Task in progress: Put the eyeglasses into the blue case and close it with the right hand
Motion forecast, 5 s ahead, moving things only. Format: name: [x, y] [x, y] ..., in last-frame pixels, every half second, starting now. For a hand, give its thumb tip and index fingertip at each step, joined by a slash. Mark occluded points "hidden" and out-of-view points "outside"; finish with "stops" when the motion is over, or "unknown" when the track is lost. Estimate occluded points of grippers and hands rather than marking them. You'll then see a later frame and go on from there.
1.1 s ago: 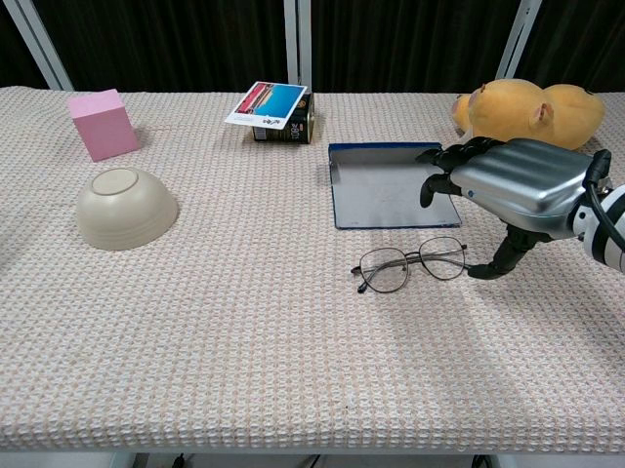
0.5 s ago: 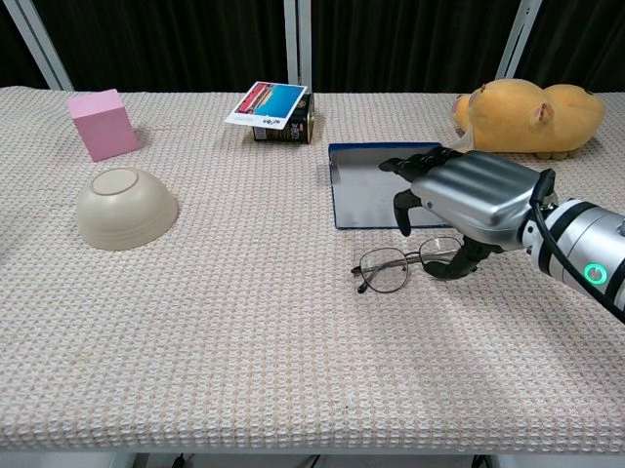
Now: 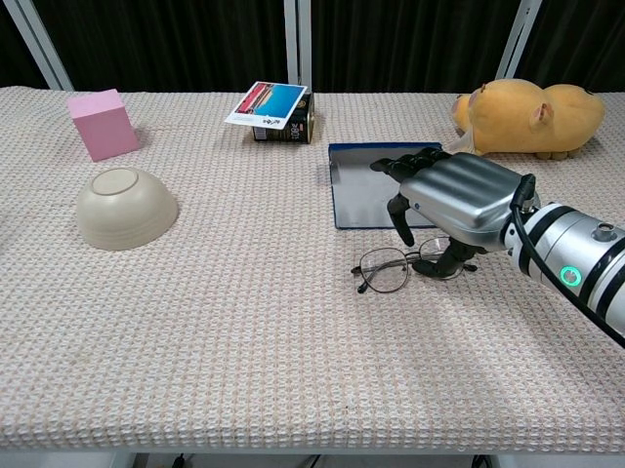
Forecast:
wire-rimmed eyeglasses: [412, 264] [412, 264] [407, 261] [404, 226] [393, 185] [382, 169] [383, 174] [382, 174] [382, 174] [372, 167] [370, 165]
right robot hand: [414, 265]/[410, 244] [410, 263]/[409, 251] [406, 256]/[406, 251] [404, 223]/[405, 217] [392, 183]/[393, 177] [379, 168]/[380, 162] [384, 169]/[377, 156] [392, 175]/[372, 143] [398, 193]/[380, 168] [389, 197]/[371, 167] [415, 211]/[382, 160]

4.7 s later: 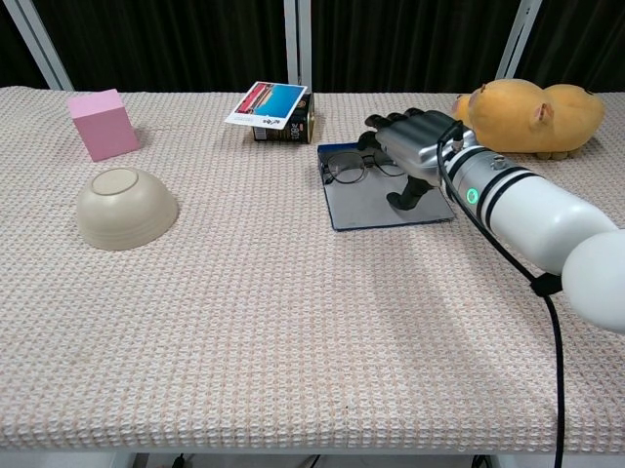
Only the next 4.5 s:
wire-rimmed eyeglasses: [370, 165] [370, 165] [370, 165] [370, 165] [376, 177] [381, 186] hidden hidden hidden hidden
blue glasses case: [384, 185] [384, 185] [384, 185] [384, 183] [389, 189] [411, 201] [478, 227] [449, 219] [440, 214] [439, 214]
right robot hand: [389, 197]/[360, 147] [433, 220]/[396, 168] [433, 240]/[398, 200] [415, 225]/[395, 201] [419, 214]/[403, 189] [443, 209]/[429, 184] [514, 221]/[503, 196] [473, 203]/[462, 180] [463, 191]/[442, 143] [463, 183]/[430, 97]

